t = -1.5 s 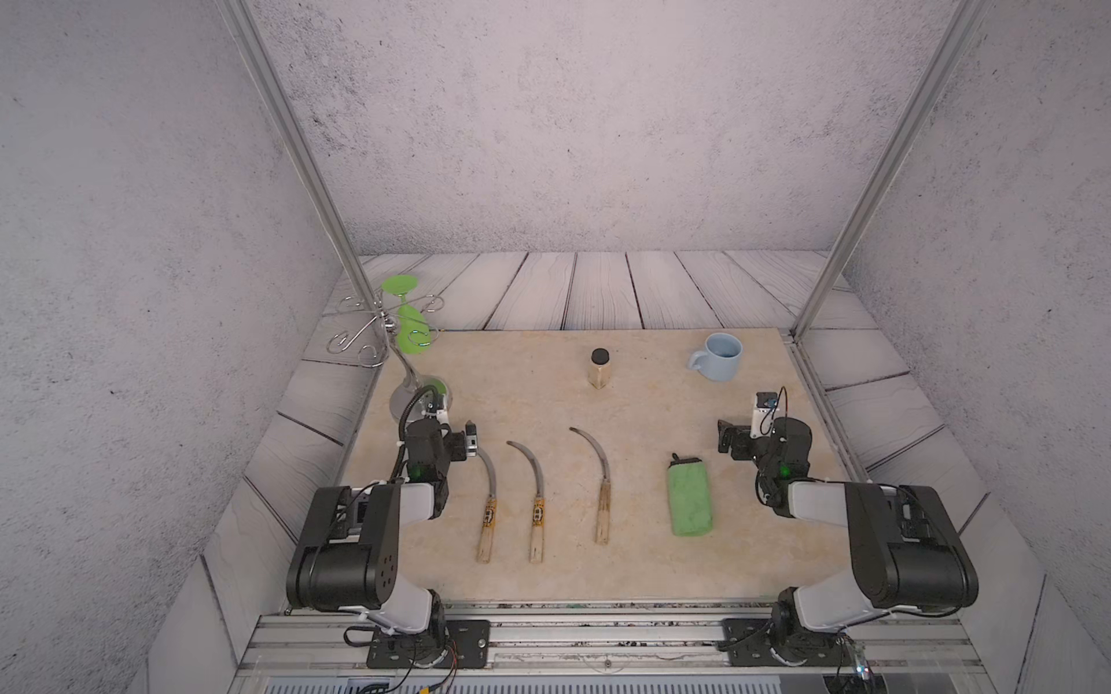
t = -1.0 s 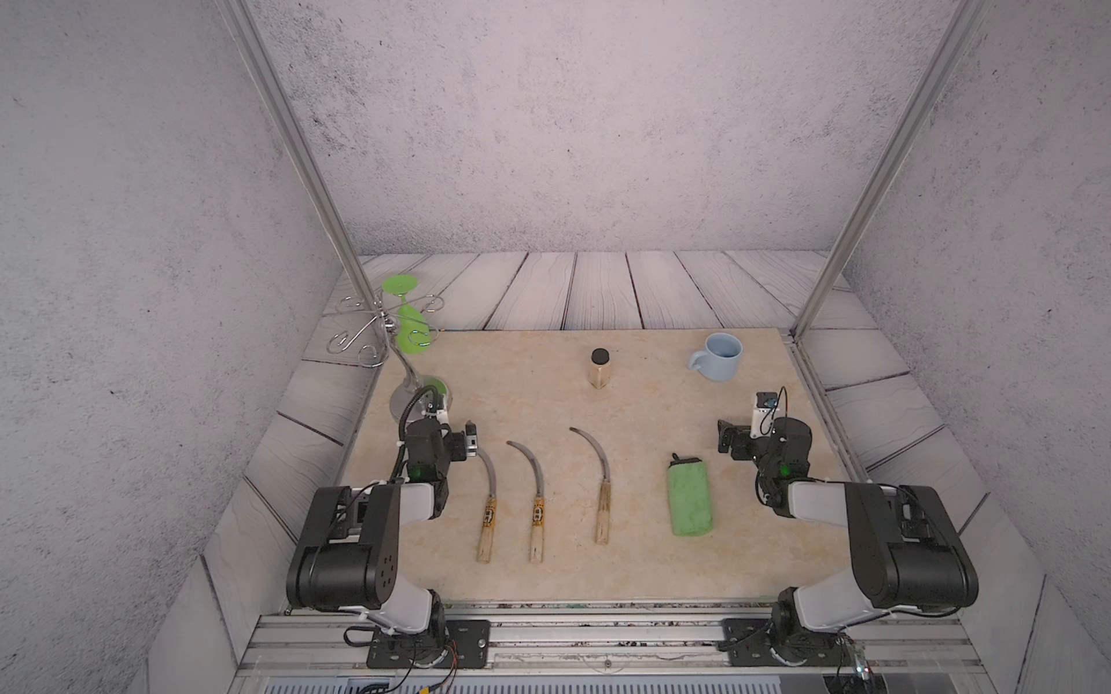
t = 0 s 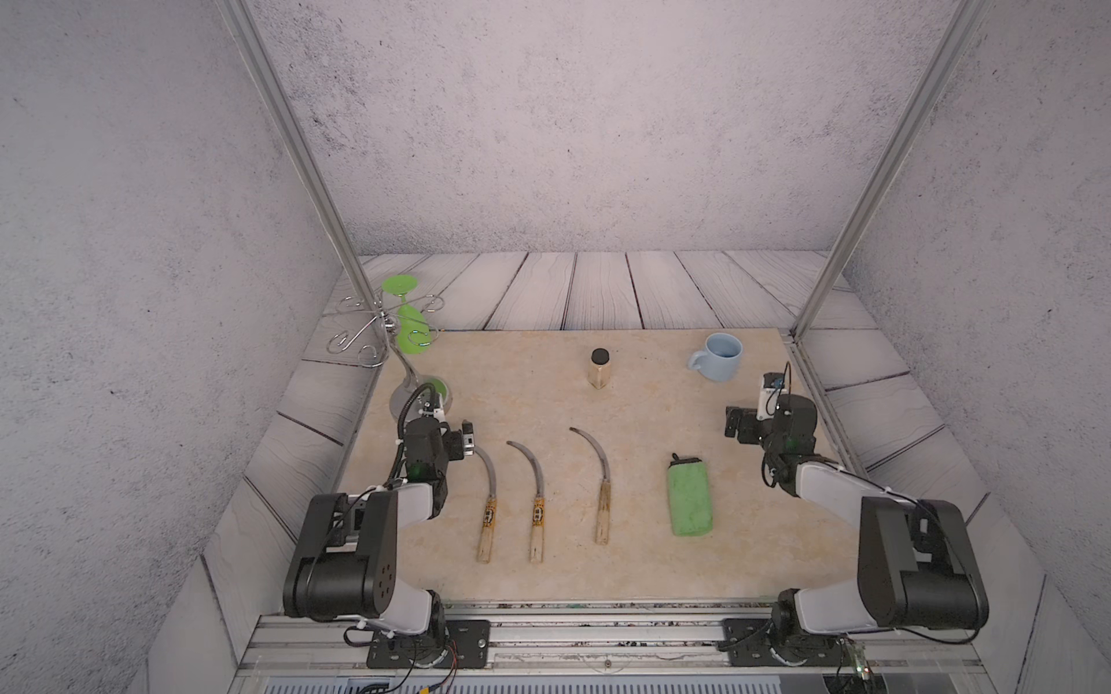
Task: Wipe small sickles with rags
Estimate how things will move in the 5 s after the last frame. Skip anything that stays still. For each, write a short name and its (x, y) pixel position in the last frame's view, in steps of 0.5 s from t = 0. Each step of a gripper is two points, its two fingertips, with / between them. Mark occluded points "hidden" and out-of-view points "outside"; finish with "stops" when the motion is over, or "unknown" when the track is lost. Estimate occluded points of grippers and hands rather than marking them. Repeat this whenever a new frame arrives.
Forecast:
green folded rag: (689, 496) (689, 496) (689, 496) (689, 496) (689, 496) (688, 496) (686, 496) (691, 482) (702, 472) stops
robot's left gripper: (420, 427)/(463, 423) (388, 449)/(426, 418) (443, 450)/(486, 433) (459, 458)/(504, 447) (466, 459)/(511, 451) (467, 467)/(512, 457) (468, 468)/(513, 458) (503, 494)/(541, 492) (551, 525)/(588, 533) (583, 522)/(610, 530) (598, 522)/(616, 528)
robot's right gripper: (730, 408)/(772, 412) (755, 408)/(799, 427) (731, 460)/(772, 482) (700, 489)/(739, 504) (692, 497)/(729, 507) (684, 495)/(716, 503) (685, 498)/(698, 502) (691, 490)/(696, 491) (704, 468)/(709, 470) stops

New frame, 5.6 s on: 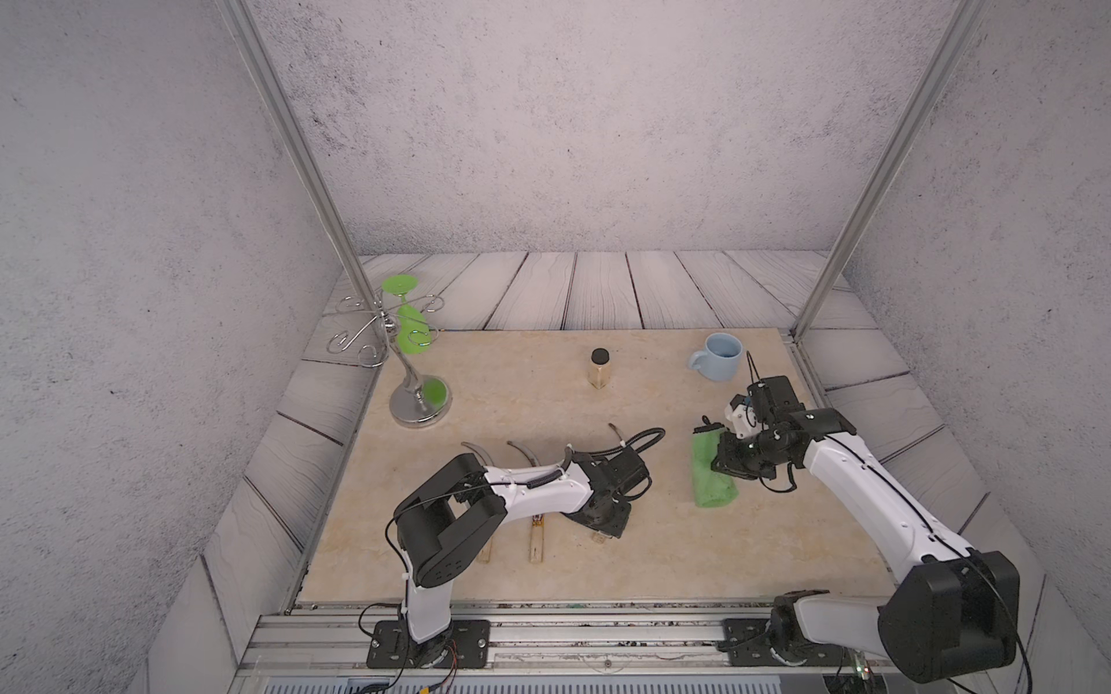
green folded rag: (713, 467) (717, 467) (719, 467) (718, 467) (716, 469) (712, 471) (707, 474) (695, 480) (679, 485) (671, 486) (662, 494)
small sickle with plain wooden handle: (614, 489) (628, 486) (636, 484) (638, 484) (640, 486) (640, 488) (639, 490) (644, 491) stops
robot's left gripper: (602, 524)/(611, 529) (613, 519)/(622, 525) (616, 521)/(625, 527) (614, 519)/(629, 529) (603, 519)/(623, 533) (599, 531)/(619, 544) (607, 533)/(619, 541) (612, 533)/(621, 539) (627, 527)/(636, 533) stops
robot's right gripper: (714, 467)/(719, 468) (719, 467)/(724, 468) (720, 467)/(724, 468) (720, 467)/(724, 468) (719, 468)/(724, 469) (717, 468)/(722, 470) (715, 471)/(719, 472) (697, 483)/(702, 485) (677, 487)/(682, 488) (666, 489)/(670, 490) (658, 493)/(662, 493)

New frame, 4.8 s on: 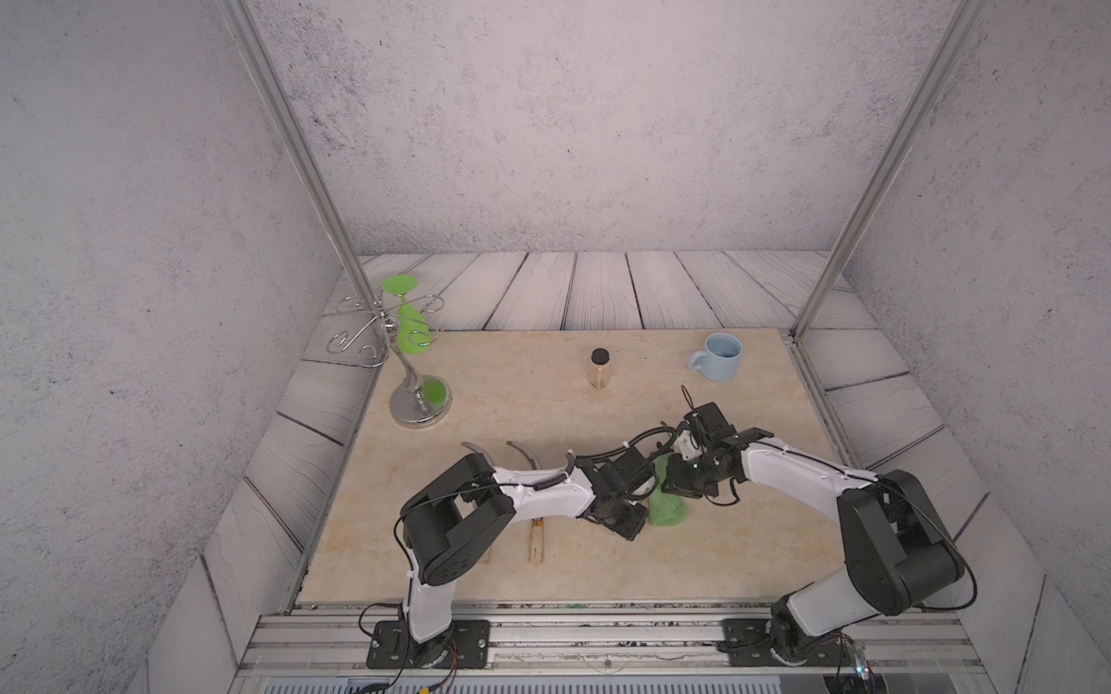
green folded rag: (667, 488) (656, 503) (653, 498) (665, 491) (662, 498) (660, 505) (662, 489) (662, 482) (658, 488) (658, 484) (665, 462)
robot's right gripper: (662, 491)/(666, 492) (650, 505)/(654, 506) (646, 499)/(650, 500) (666, 490)/(670, 490) (662, 494)/(666, 495) (657, 506)/(660, 507) (659, 491)/(663, 492) (659, 478)/(663, 480) (651, 493)/(655, 494) (654, 488)/(658, 488) (658, 456)/(662, 457)

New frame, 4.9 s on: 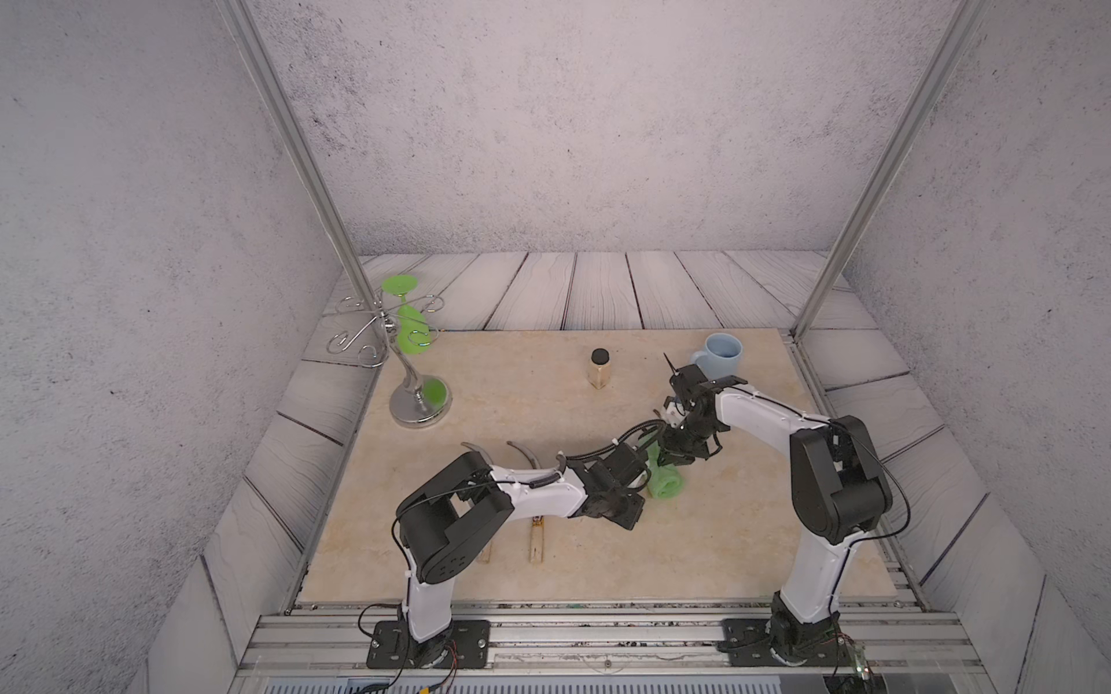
green folded rag: (663, 465) (670, 448) (696, 451) (708, 437) (689, 427) (683, 430) (684, 439) (687, 459) (687, 447) (680, 434) (676, 443)
robot's right gripper: (660, 463)/(665, 464) (670, 446)/(674, 446) (697, 450)/(702, 451) (707, 437)/(711, 438) (688, 424)/(692, 425) (682, 427)/(686, 428) (684, 438)/(688, 439) (688, 464)/(692, 465) (687, 485)/(692, 486) (677, 412)/(681, 413) (674, 439)/(678, 439)

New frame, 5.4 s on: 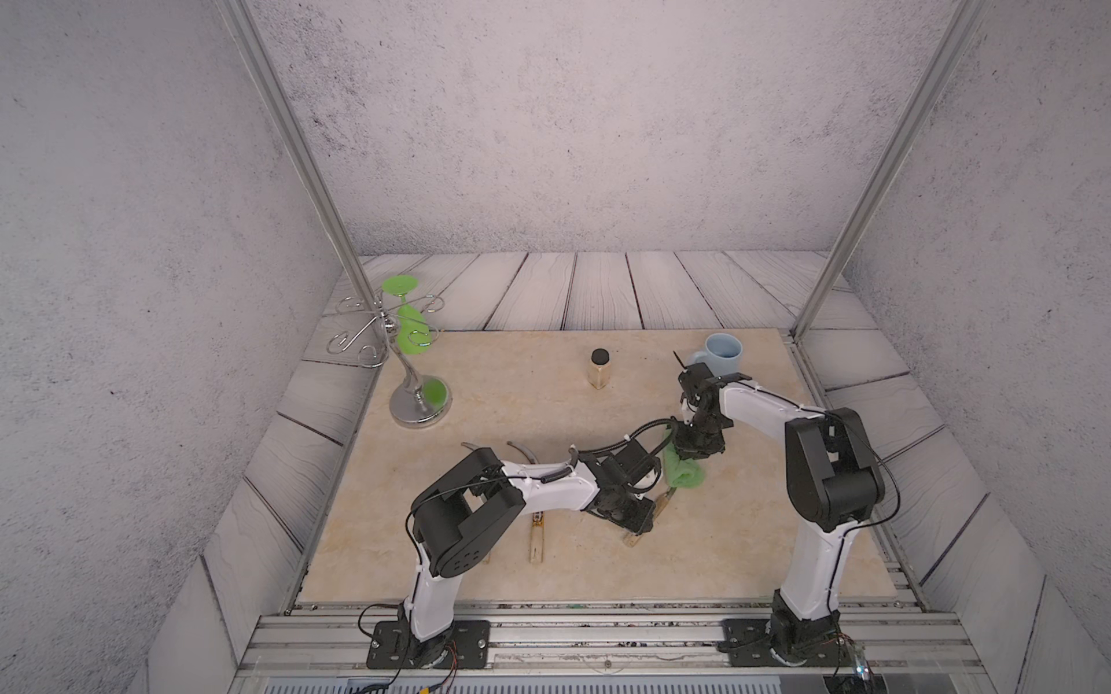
green folded rag: (680, 458) (682, 448) (681, 445) (679, 452) (677, 462) (684, 477) (708, 467) (713, 478) (713, 480) (698, 454) (683, 425)
small sickle with plain wooden handle: (660, 494) (660, 492) (659, 491) (657, 492) (655, 493) (652, 494) (651, 490) (653, 488) (654, 492) (629, 457) (629, 435)
robot's left gripper: (640, 523)/(649, 528) (639, 523)/(648, 528) (639, 522)/(648, 526) (639, 521)/(648, 525) (637, 522)/(646, 527) (635, 521)/(645, 525) (627, 509)/(645, 519) (632, 507)/(648, 516) (642, 507)/(652, 512) (618, 467)/(625, 467) (640, 452)/(644, 452)
robot's right gripper: (681, 460)/(685, 460) (680, 488)/(685, 488) (680, 419)/(684, 420) (673, 446)/(677, 446) (673, 469)/(677, 469) (682, 477)/(686, 477) (709, 473)/(713, 474) (714, 478)/(718, 479) (713, 480)/(718, 481) (701, 459)/(704, 461) (672, 412)/(673, 414)

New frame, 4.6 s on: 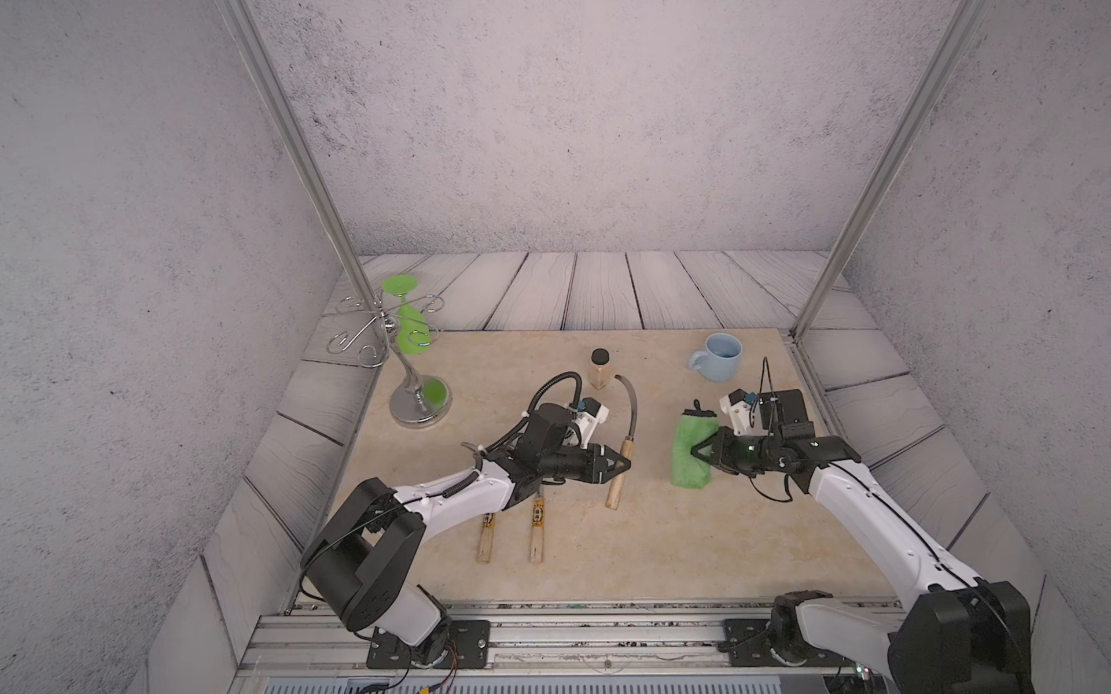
green folded rag: (694, 448) (680, 420) (667, 392) (660, 397) (657, 428) (662, 443) (668, 401) (647, 383) (650, 399) (636, 458) (654, 480)
small sickle with plain wooden handle: (623, 448) (630, 432) (637, 416) (640, 412) (640, 400) (632, 381) (626, 384) (627, 389) (628, 397) (638, 373) (629, 376)
robot's left gripper: (623, 464)/(630, 464) (641, 448)/(645, 448) (642, 432)/(645, 433) (645, 427)/(648, 428) (647, 409)/(650, 410) (632, 390)/(635, 390) (627, 404)/(630, 404) (632, 404)/(635, 404) (634, 412)/(636, 411) (638, 391)/(641, 390) (635, 387)/(637, 387)
robot's right gripper: (693, 451)/(696, 452) (670, 408)/(671, 410) (662, 395)/(663, 397) (648, 397)/(650, 398) (646, 436)/(648, 437) (656, 464)/(658, 465) (673, 386)/(674, 387) (640, 386)/(642, 388) (642, 404)/(644, 405) (636, 455)/(638, 456) (650, 485)/(653, 486)

